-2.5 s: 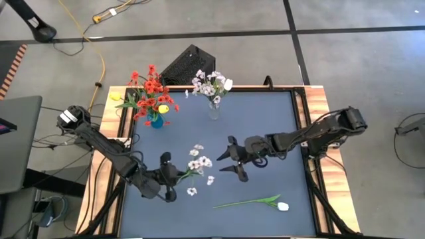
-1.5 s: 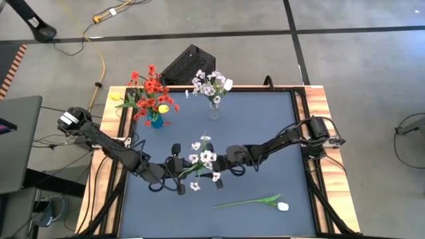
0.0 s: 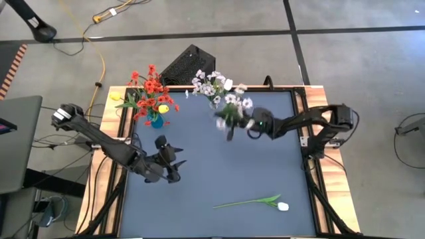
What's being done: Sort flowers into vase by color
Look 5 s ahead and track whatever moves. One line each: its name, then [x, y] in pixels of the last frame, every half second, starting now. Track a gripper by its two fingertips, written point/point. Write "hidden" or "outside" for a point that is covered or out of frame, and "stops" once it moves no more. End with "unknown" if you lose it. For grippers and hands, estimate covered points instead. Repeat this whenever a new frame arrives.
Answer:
white blossom sprig: [233, 110] [224, 100] [221, 96] [218, 94] [220, 105] [218, 114] [214, 118] stops
robot's right gripper: [214, 119]/[214, 118] [213, 102]/[214, 101] [214, 102]/[215, 102] [214, 102]/[214, 101] [213, 104]/[214, 102] [212, 109]/[214, 105] [213, 111]/[216, 106] [214, 111]/[216, 106] [219, 110]/[222, 106] [223, 111]/[226, 107] [238, 109]/[241, 105]

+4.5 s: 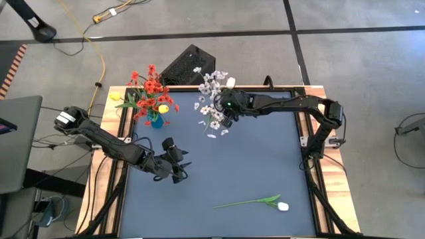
white blossom sprig: [212, 116] [212, 116] [212, 116] [212, 116] [212, 114] [212, 103] [213, 95] [214, 97] [215, 101] stops
robot's left gripper: [189, 153]/[191, 162] [188, 156]/[190, 165] [188, 155]/[190, 164] [188, 155]/[190, 165] [188, 155]/[190, 165] [187, 152]/[189, 162] [187, 151]/[189, 161] [186, 151]/[189, 161] [186, 152]/[188, 162] [186, 153]/[188, 163] [189, 167]/[189, 177]
robot's right gripper: [223, 111]/[226, 107] [238, 109]/[241, 105] [222, 129]/[223, 125] [209, 120]/[209, 120] [209, 115]/[209, 115] [208, 106]/[208, 106] [209, 100]/[209, 100] [209, 103]/[209, 102] [211, 106]/[211, 106] [227, 123]/[227, 122] [238, 175]/[238, 168]

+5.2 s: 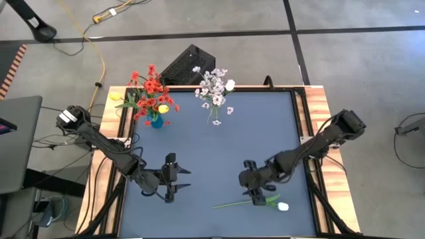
white tulip: [259, 202] [259, 202] [258, 191] [237, 170] [226, 157] [225, 155] [228, 157] [228, 151] [228, 146] [229, 143] [238, 124]
robot's left gripper: [191, 173]/[191, 183] [192, 175]/[192, 185] [193, 174]/[192, 185] [204, 172]/[204, 181] [209, 169]/[210, 176] [211, 172]/[211, 175] [211, 174]/[211, 174] [214, 165]/[214, 165] [213, 162]/[213, 162] stops
robot's right gripper: [243, 193]/[241, 184] [250, 206]/[250, 197] [253, 199]/[253, 199] [226, 171]/[226, 171] [217, 162]/[217, 162] [218, 160]/[218, 160] [217, 166]/[215, 164] [229, 175]/[228, 165] [226, 165]/[227, 155] [212, 166]/[212, 156] [212, 159]/[212, 159]

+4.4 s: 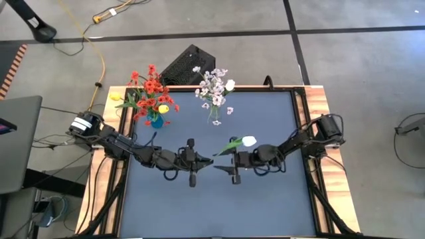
white blossom sprig: [215, 102] [215, 102] [215, 102] [215, 102] [215, 102] [215, 102] [214, 97] [223, 99] [213, 101] [207, 103] [218, 101]
white tulip: [228, 147] [236, 128] [245, 108] [254, 88] [245, 86] [244, 86] [240, 87] [240, 87] [237, 87] stops
clear vase with white flowers: [214, 94] [214, 94] [214, 94] [214, 94] [214, 94] [214, 94] [208, 91] [212, 92] [206, 97] [205, 99] [218, 94]
robot's left gripper: [213, 162]/[213, 162] [213, 160]/[213, 161] [200, 153]/[202, 160] stops
robot's right gripper: [214, 166]/[213, 156] [211, 161]/[211, 160] [235, 124]/[235, 123] [237, 94]/[237, 93] [228, 91]/[228, 91] [228, 90]/[228, 90] [227, 92]/[227, 92] [226, 94]/[227, 93] [221, 95]/[221, 95] [224, 95]/[224, 95] [225, 95]/[225, 95]

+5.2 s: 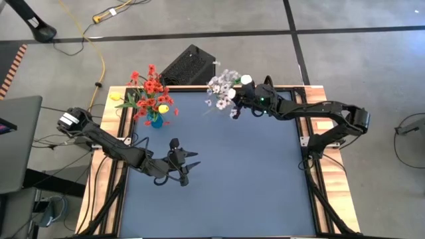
white blossom sprig: [222, 100] [224, 100] [221, 95] [221, 92] [221, 90] [219, 93] stops
robot's left gripper: [198, 154]/[200, 161] [198, 154]/[200, 161] [198, 155]/[200, 162] [198, 155]/[200, 162] [198, 156]/[200, 163] [197, 157]/[199, 164] [188, 156]/[189, 164] [182, 164]/[181, 171] [177, 151]/[177, 158] [168, 137]/[169, 143] [165, 136]/[166, 142]
robot's right gripper: [226, 94]/[226, 94] [227, 95]/[227, 94] [225, 97]/[225, 97] [225, 97]/[226, 96] [224, 98]/[228, 94] [232, 96]/[237, 91] [241, 115]/[244, 109] [244, 149]/[244, 144] [248, 136]/[248, 133] [255, 130]/[256, 128] [261, 135]/[262, 134]

